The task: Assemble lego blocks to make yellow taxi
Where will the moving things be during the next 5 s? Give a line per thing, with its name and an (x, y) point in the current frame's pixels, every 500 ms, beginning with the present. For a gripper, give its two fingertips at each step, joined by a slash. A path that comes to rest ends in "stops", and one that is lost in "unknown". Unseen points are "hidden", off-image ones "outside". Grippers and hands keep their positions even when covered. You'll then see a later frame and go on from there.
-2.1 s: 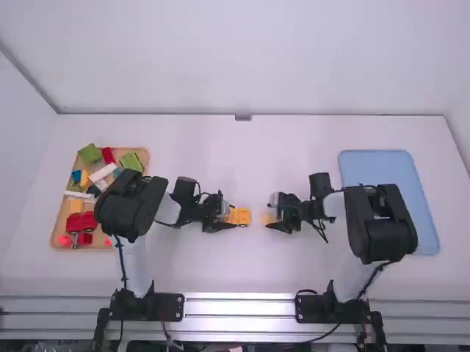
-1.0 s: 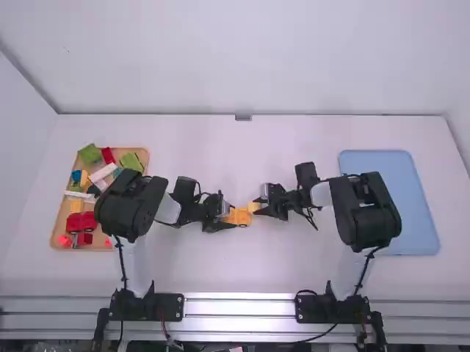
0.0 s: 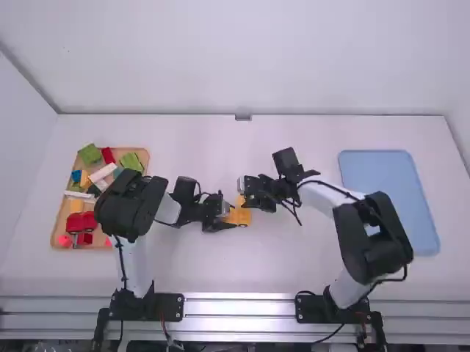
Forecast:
yellow lego block: (243, 201) (248, 209) (244, 212) stops
robot's left gripper: (235, 210)/(235, 225) (235, 210)/(235, 225) (235, 210)/(235, 225) (235, 209)/(235, 225) (235, 209)/(235, 225) (235, 209)/(235, 225) (235, 210)/(236, 226) (236, 210)/(236, 226) (236, 210)/(236, 226) (236, 205)/(237, 226) (227, 199)/(230, 226)
robot's right gripper: (242, 205)/(241, 197) (246, 212)/(247, 205) (241, 217)/(241, 210) (240, 217)/(240, 210) (241, 218)/(242, 205) (237, 210)/(237, 210) (241, 214)/(241, 214) (240, 216)/(240, 216) (243, 208)/(243, 204) (245, 206)/(250, 179) (245, 206)/(249, 179)

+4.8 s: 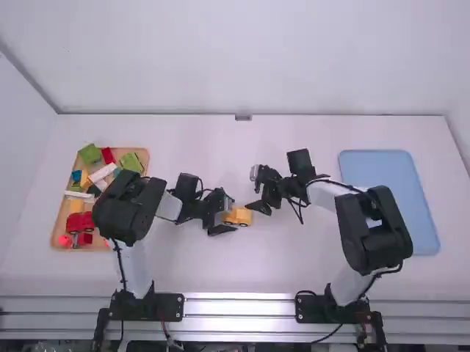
robot's left gripper: (234, 202)/(236, 228) (204, 188)/(213, 217) (134, 172)/(167, 183) (61, 206)/(91, 179) (38, 230)/(62, 200) (38, 197)/(62, 169) (42, 185)/(73, 168) (62, 201)/(79, 201) (63, 208)/(79, 206) (66, 206)/(82, 204) (68, 210)/(83, 209)
robot's right gripper: (245, 206)/(249, 180) (238, 197)/(243, 169) (207, 184)/(210, 154) (177, 184)/(177, 151) (165, 176)/(170, 143) (161, 168)/(167, 133) (163, 167)/(170, 133) (170, 161)/(178, 128) (173, 161)/(181, 128) (178, 162)/(185, 130) (178, 163)/(186, 131)

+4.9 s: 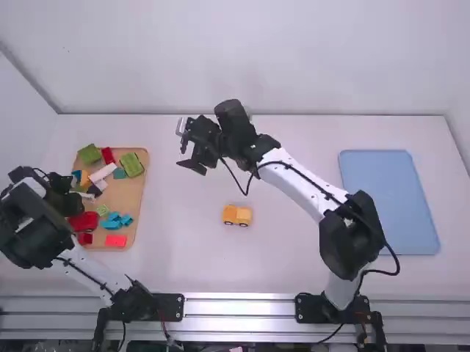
yellow lego block: hidden hidden hidden hidden (205, 150) (217, 151) (218, 149) (217, 146) (228, 158) hidden hidden
robot's left gripper: (69, 211)/(83, 210) (73, 211)/(83, 209) (70, 204)/(78, 202) (113, 137)/(121, 141) (208, 148)/(212, 157) (218, 149)/(221, 158) (220, 150)/(221, 159) (220, 144)/(223, 163) (202, 157)/(219, 172) (151, 153)/(182, 155) (102, 181)/(136, 167)
robot's right gripper: (178, 163)/(185, 131) (178, 163)/(186, 131) (189, 154)/(198, 124) (204, 150)/(209, 120) (214, 161)/(213, 133) (218, 164)/(213, 140) (216, 157)/(214, 145) (214, 154)/(212, 145) (227, 142)/(230, 135) (220, 178)/(225, 171) (198, 201)/(200, 194)

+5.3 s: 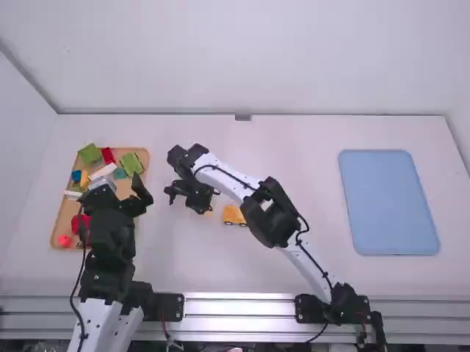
yellow lego block: (207, 212) (206, 213) (206, 213) (206, 213) (206, 213) (206, 213) (205, 210) (203, 207) (201, 205) hidden (206, 210)
robot's left gripper: (103, 188)/(136, 174) (105, 189)/(138, 175) (123, 182)/(156, 173) (151, 172)/(181, 177) (185, 185)/(200, 207) (198, 194)/(208, 217) (202, 205)/(208, 220) (200, 206)/(205, 209) (201, 206)/(207, 202) (205, 214)/(206, 207) (205, 227)/(205, 202)
robot's right gripper: (200, 211)/(202, 204) (198, 219)/(204, 195) (196, 178)/(208, 152) (233, 168)/(256, 148) (256, 177)/(279, 160) stops

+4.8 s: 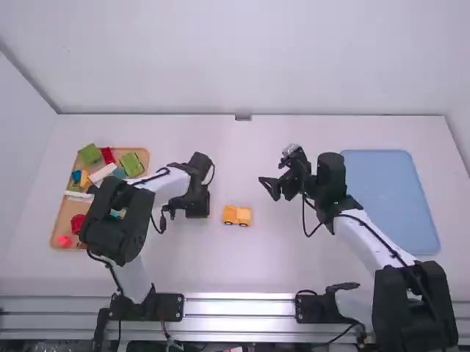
yellow lego block: hidden (206, 210) (206, 210) (206, 210) (206, 210) (206, 210) (206, 210) (206, 209) (207, 207) (216, 209) (227, 212)
robot's left gripper: (205, 216)/(205, 209) (202, 230)/(203, 204) (186, 169)/(215, 161) (205, 156)/(217, 181) (202, 182)/(199, 210) (197, 182)/(202, 210) (202, 195)/(206, 219) (205, 204)/(208, 219) (209, 203)/(210, 209) (215, 204)/(215, 212) (227, 209)/(227, 217)
robot's right gripper: (259, 178)/(279, 160) (259, 179)/(279, 160) (259, 178)/(279, 160) (252, 185)/(267, 159) (237, 205)/(244, 172) (236, 203)/(240, 171) (237, 204)/(239, 172) (236, 203)/(239, 172) (239, 205)/(242, 175) (246, 209)/(254, 181) (242, 230)/(250, 202)

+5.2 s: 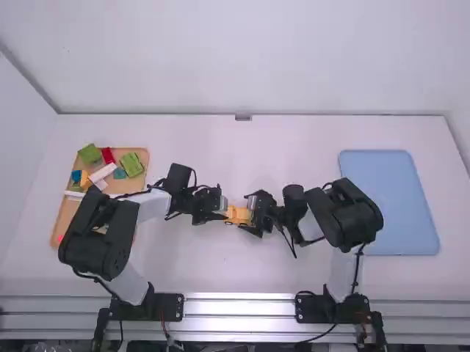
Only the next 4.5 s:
robot's right gripper: (238, 225)/(244, 197) (236, 227)/(238, 199) (232, 224)/(233, 200) (232, 223)/(232, 207) stops

